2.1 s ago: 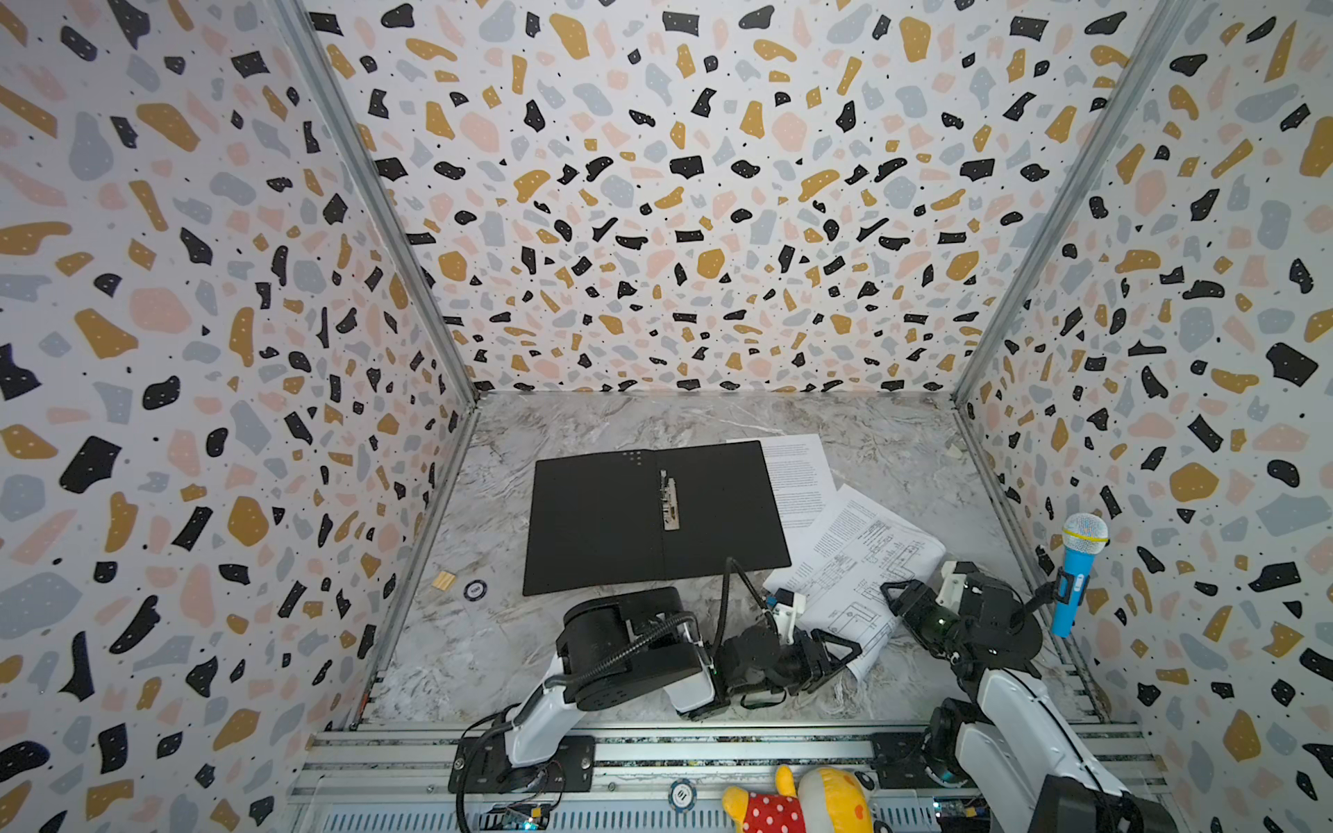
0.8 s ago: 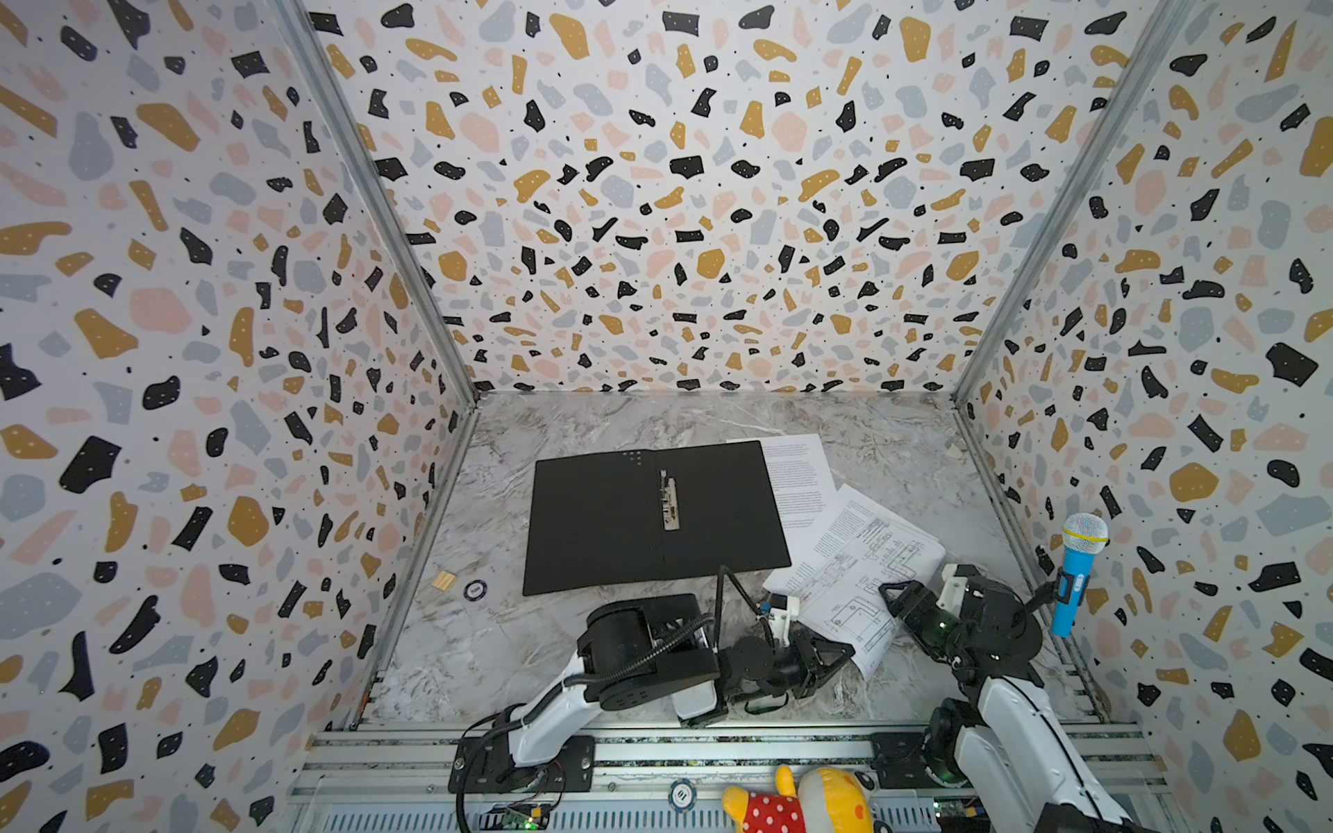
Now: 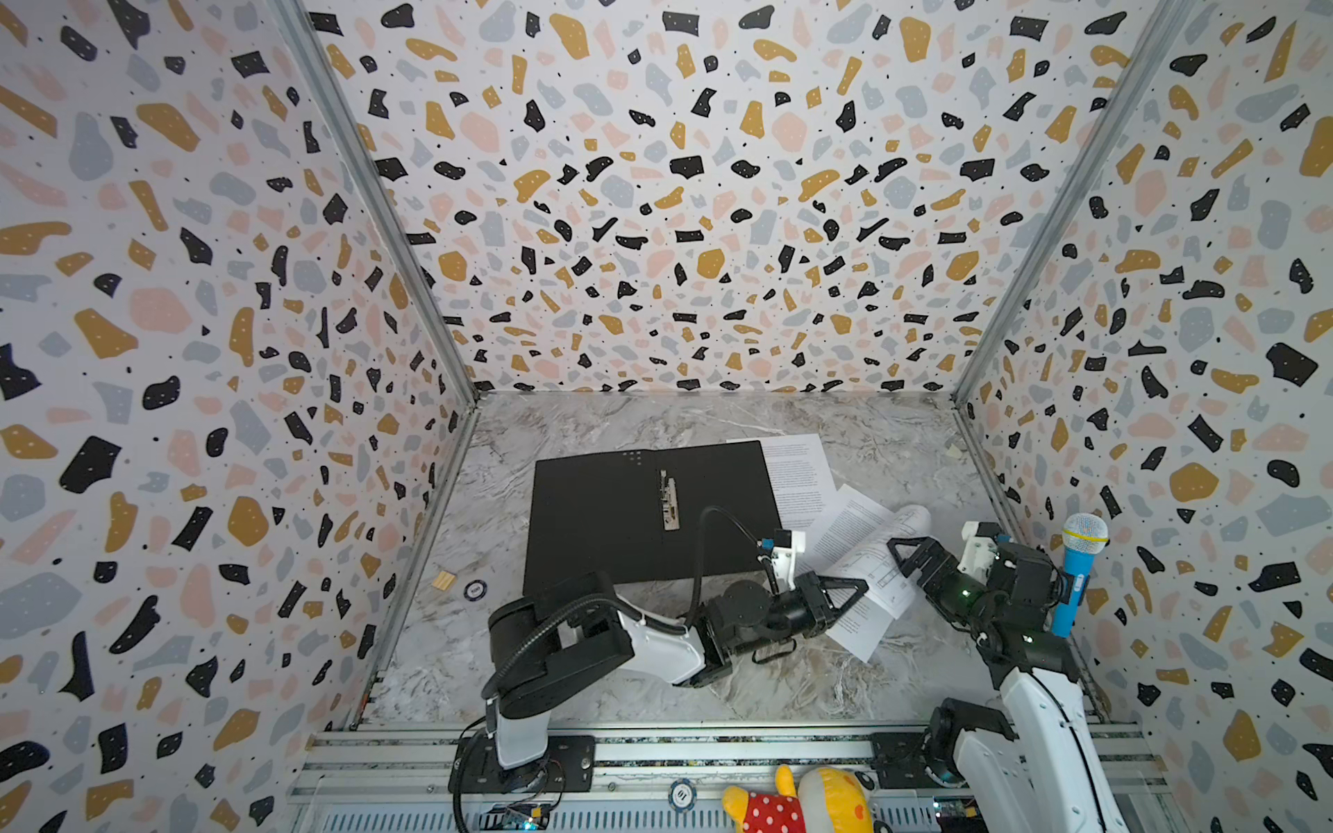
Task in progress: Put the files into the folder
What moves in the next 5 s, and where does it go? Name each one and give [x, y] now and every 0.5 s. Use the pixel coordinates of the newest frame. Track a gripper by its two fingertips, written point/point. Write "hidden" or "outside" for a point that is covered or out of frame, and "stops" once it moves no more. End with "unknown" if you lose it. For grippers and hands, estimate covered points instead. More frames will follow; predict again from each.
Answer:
white sheet with technical drawings: [862, 575] [804, 487] [779, 465] [783, 496] [782, 502] [782, 509] [783, 516] [782, 516] [780, 514] [765, 502] [745, 495]
robot's left gripper: [867, 586]/[867, 586] [818, 443]/[819, 443] [784, 400]/[785, 400] [777, 526]/[779, 526] [777, 531]/[778, 531] [781, 542]/[781, 541] [781, 550]/[782, 550] [775, 560]/[776, 559] [765, 575]/[780, 570] [735, 560]/[771, 554] [642, 540]/[684, 527]
robot's right gripper: [889, 542]/[917, 572] [890, 504]/[913, 531] [888, 497]/[910, 522] [863, 528]/[878, 554] [837, 535]/[848, 557] [821, 521]/[830, 541] [816, 505]/[821, 518] [815, 500]/[818, 508] [817, 503]/[817, 503] [809, 481]/[810, 481] [781, 477]/[781, 477]

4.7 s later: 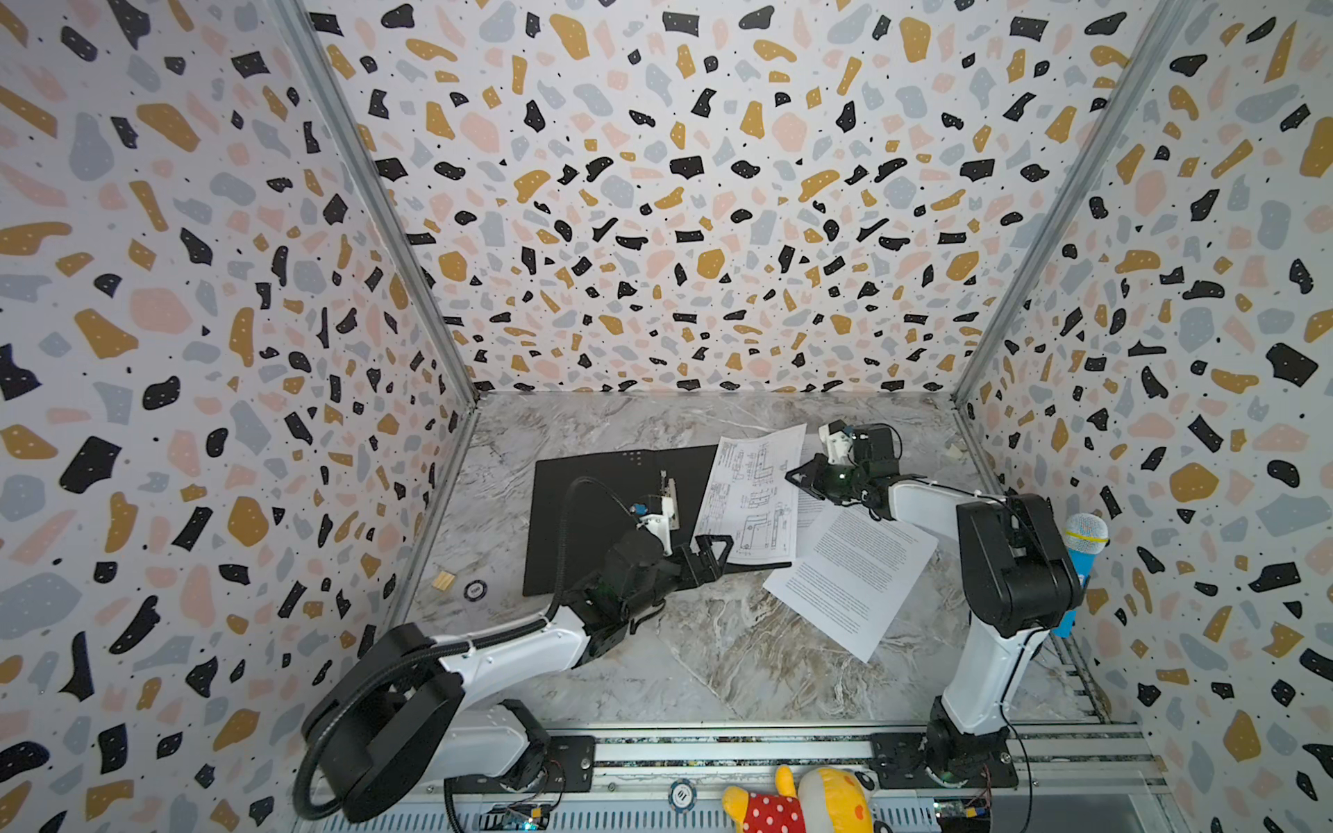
white sheet with technical drawings: [752, 496] [739, 494] [729, 492] [725, 490] [726, 489] [726, 476] [725, 463] [702, 454] [706, 466] [718, 490] [731, 501]
robot's left gripper: [693, 550]/[732, 541] [625, 542]/[668, 527] [625, 547]/[668, 534] [625, 550]/[667, 537] [625, 552]/[667, 539] [627, 551]/[668, 538] [626, 555]/[666, 541] [615, 558]/[655, 541] stops
robot's right gripper: [789, 474]/[789, 474] [775, 478]/[775, 478] [760, 464]/[760, 464] [749, 471]/[749, 471] [748, 475]/[748, 475] [745, 442]/[745, 442] [736, 443]/[736, 443] [701, 431]/[701, 431] [713, 428]/[713, 428] [748, 471]/[748, 471] [766, 476]/[766, 476]

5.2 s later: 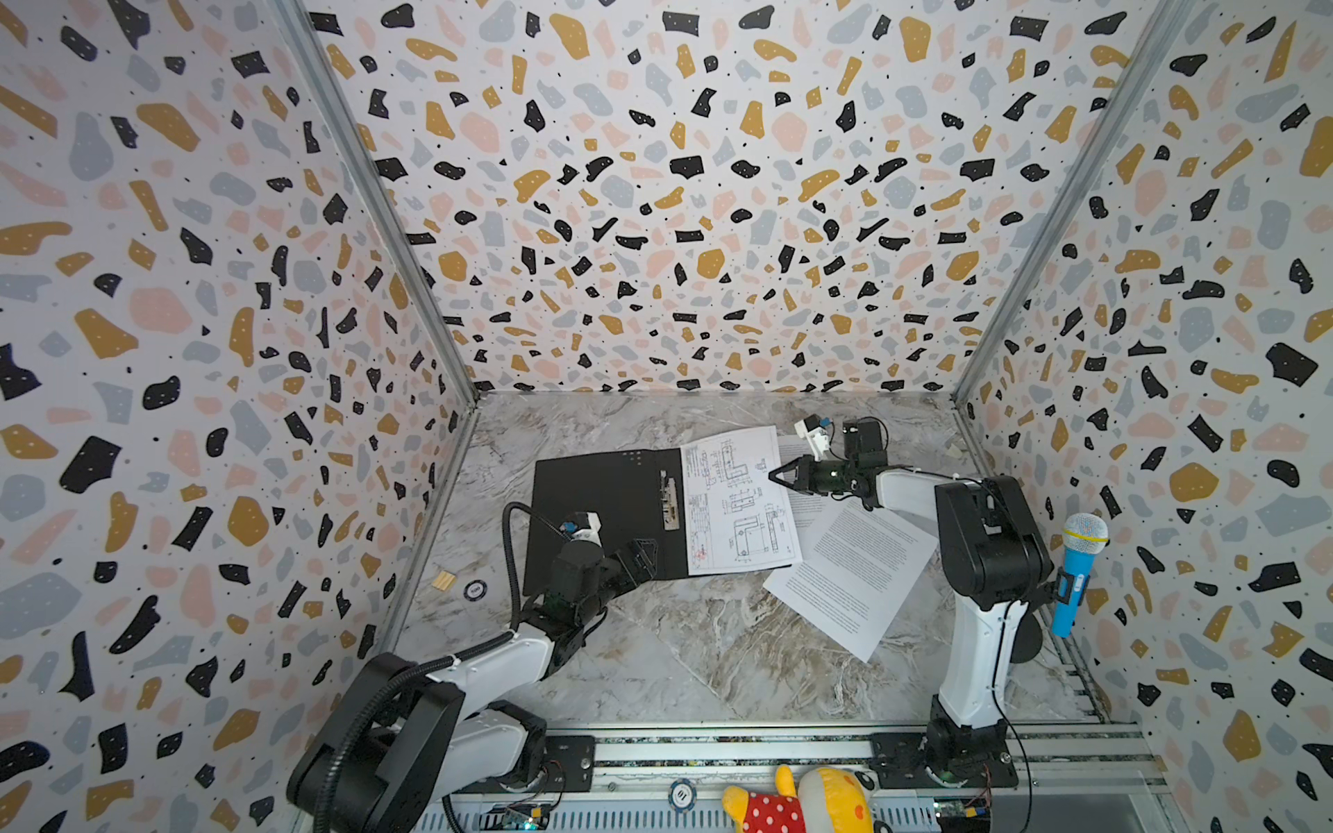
white sheet with technical drawings: [737, 500] [735, 506] [717, 484] [701, 466] [702, 474] [713, 488] [725, 502] stops
robot's right gripper: [770, 475]/[770, 475] [768, 485]/[768, 485] [741, 449]/[741, 449] [701, 423]/[701, 423] [748, 460]/[749, 461] [761, 481]/[762, 481] stops

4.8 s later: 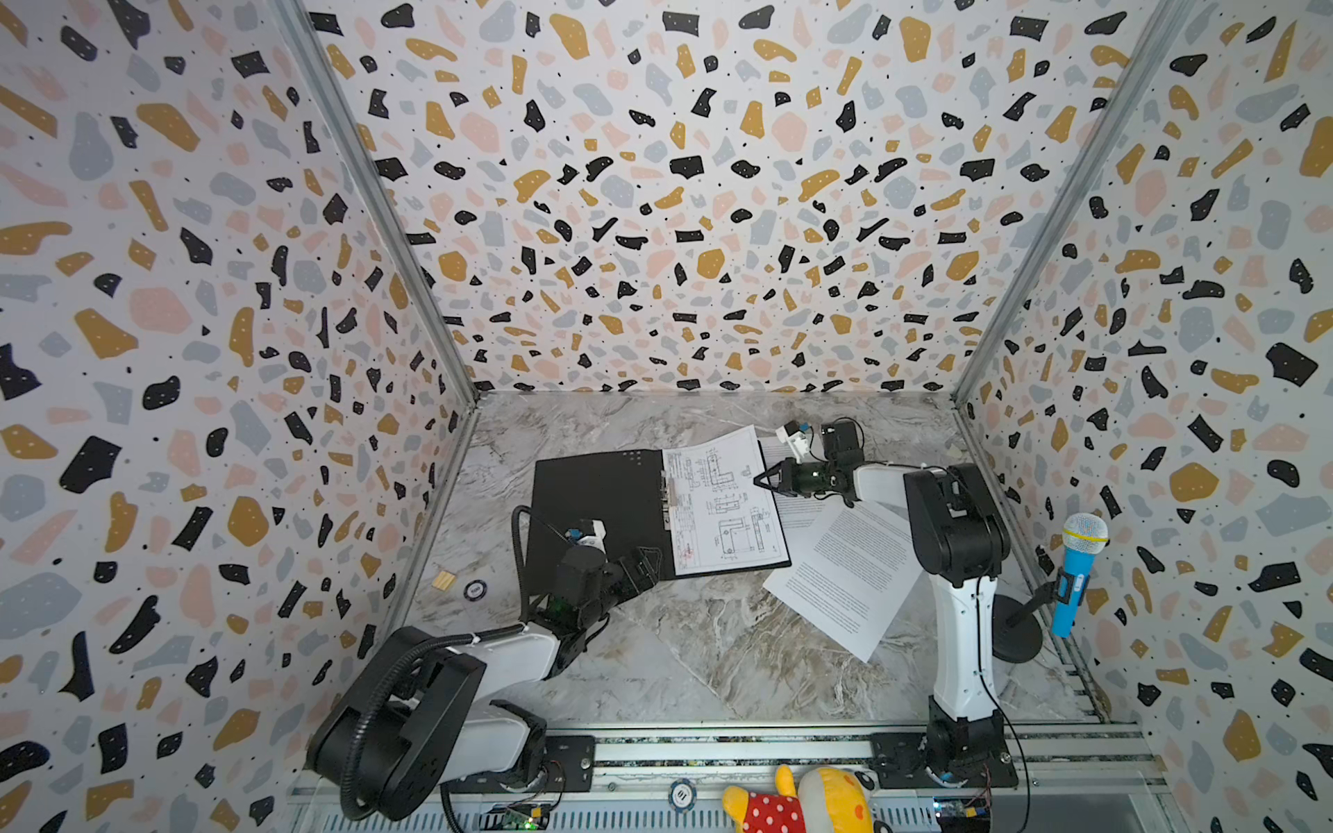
robot's left gripper: [620, 571]/[657, 553] [620, 570]/[657, 552] [620, 570]/[657, 551] [620, 570]/[657, 551] [627, 555]/[665, 539] [686, 529]/[728, 524] [778, 517]/[823, 527] [814, 528]/[856, 544] [812, 535]/[853, 551] [815, 539]/[855, 556] [829, 549]/[867, 567]
robot's right gripper: [755, 480]/[755, 480] [756, 482]/[756, 482] [753, 480]/[762, 484] [755, 467]/[772, 473] [786, 470]/[814, 475] [841, 522]/[874, 536] [867, 536]/[902, 554] [896, 553]/[934, 582] [891, 558]/[924, 588] [888, 555]/[919, 585] [883, 551]/[907, 578]

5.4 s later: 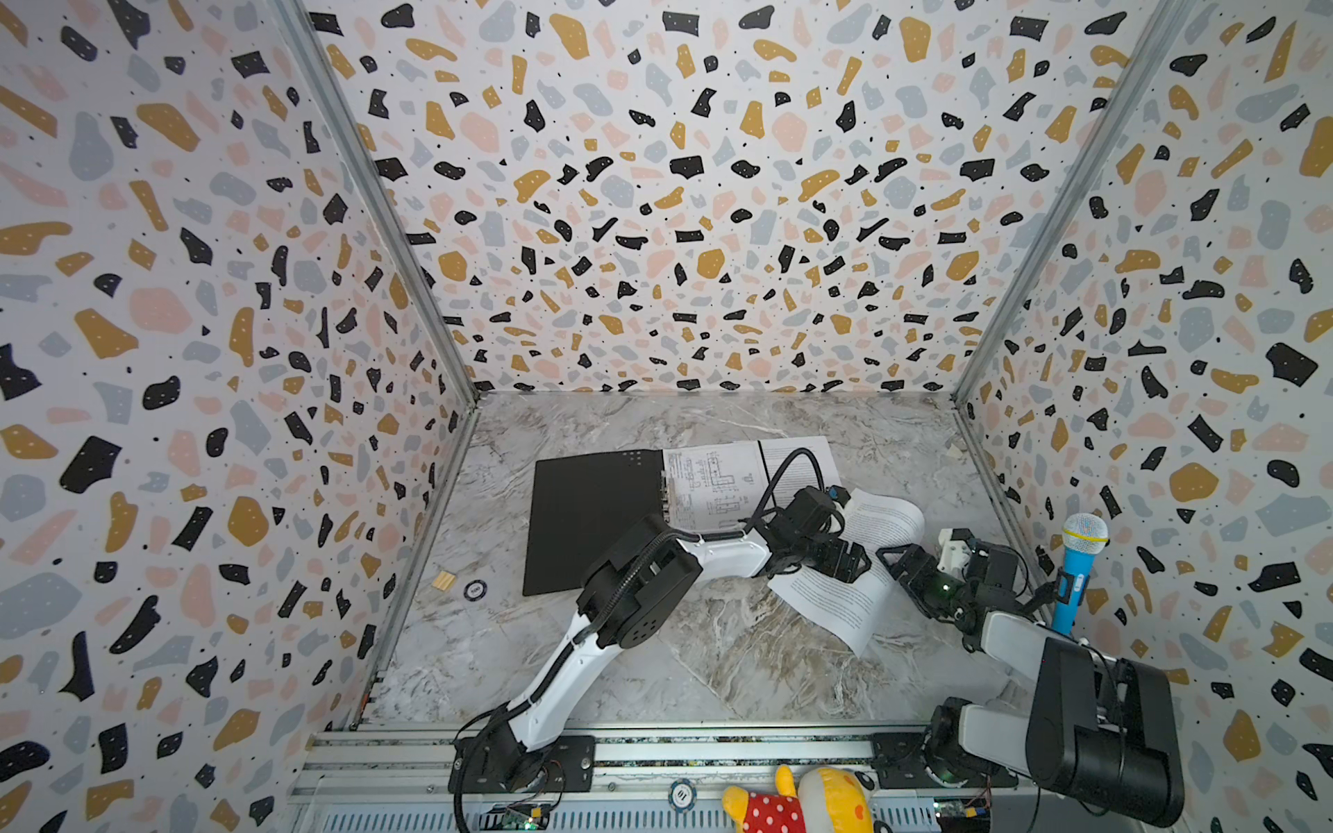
robot's left gripper: [836, 554]/[874, 569] [841, 557]/[877, 571] [841, 559]/[877, 572] [828, 564]/[865, 568] [812, 643]/[846, 635] [834, 668]/[859, 648] [845, 658]/[863, 633] [850, 643]/[866, 619] [850, 637]/[862, 615] stops

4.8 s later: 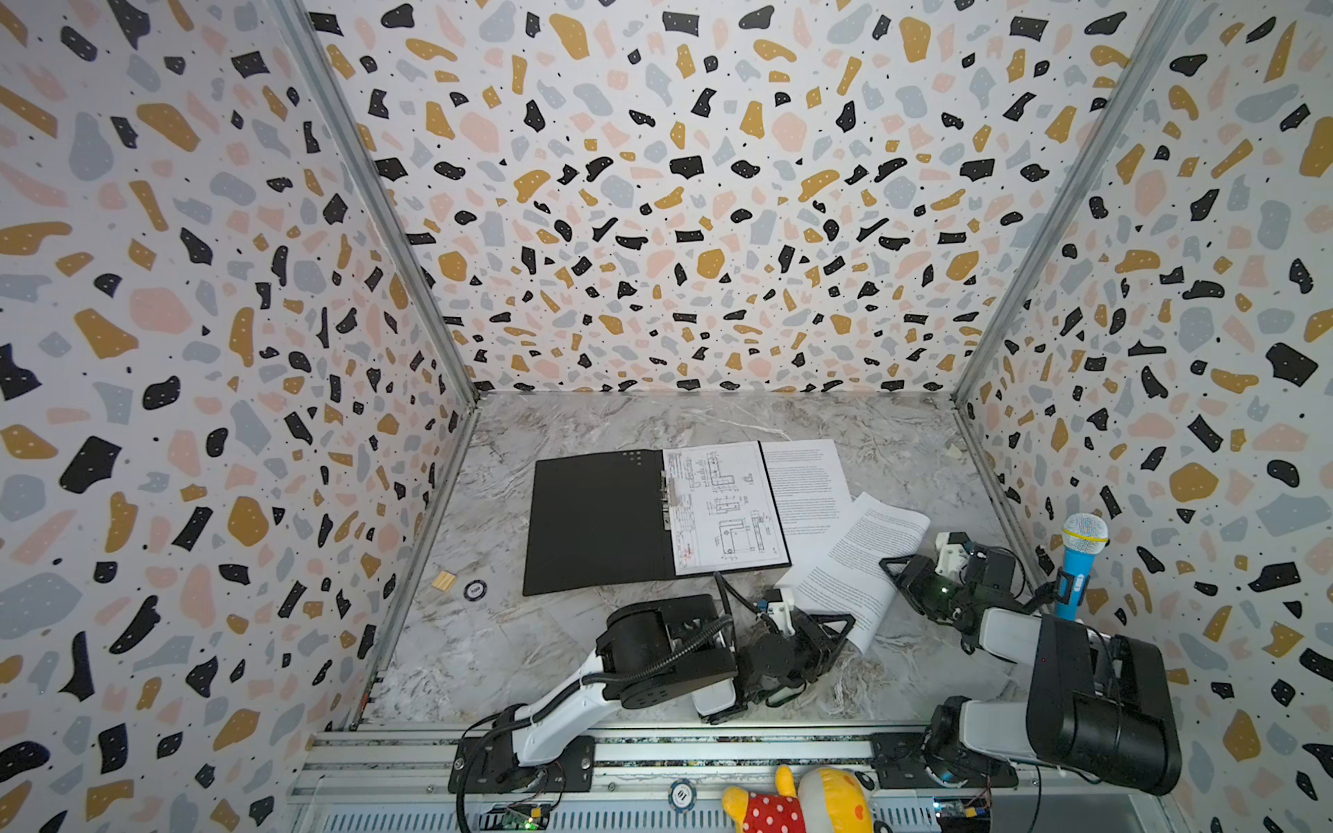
white sheet with printed text: [858, 569] [858, 569] [858, 565] [860, 564] [863, 565] [868, 569] [869, 558] [861, 517] [821, 462] [765, 398] [777, 489]
robot's left gripper: [851, 630]/[855, 620] [854, 625]/[855, 621] [853, 622]/[853, 621] [852, 620]/[852, 619] [852, 620]/[852, 619] [855, 624]/[855, 623] [856, 633]/[857, 617] [839, 631]/[845, 599] [800, 617]/[811, 589] [735, 573]/[750, 550] [650, 538]/[677, 515]
robot's right gripper: [885, 561]/[896, 574] [886, 561]/[898, 576] [884, 555]/[903, 579] [892, 558]/[912, 585] [901, 561]/[914, 583] [904, 565]/[911, 579] [911, 564]/[911, 564] [887, 506]/[887, 507] [826, 427]/[826, 427] [763, 364]/[763, 364] [805, 482]/[805, 482]

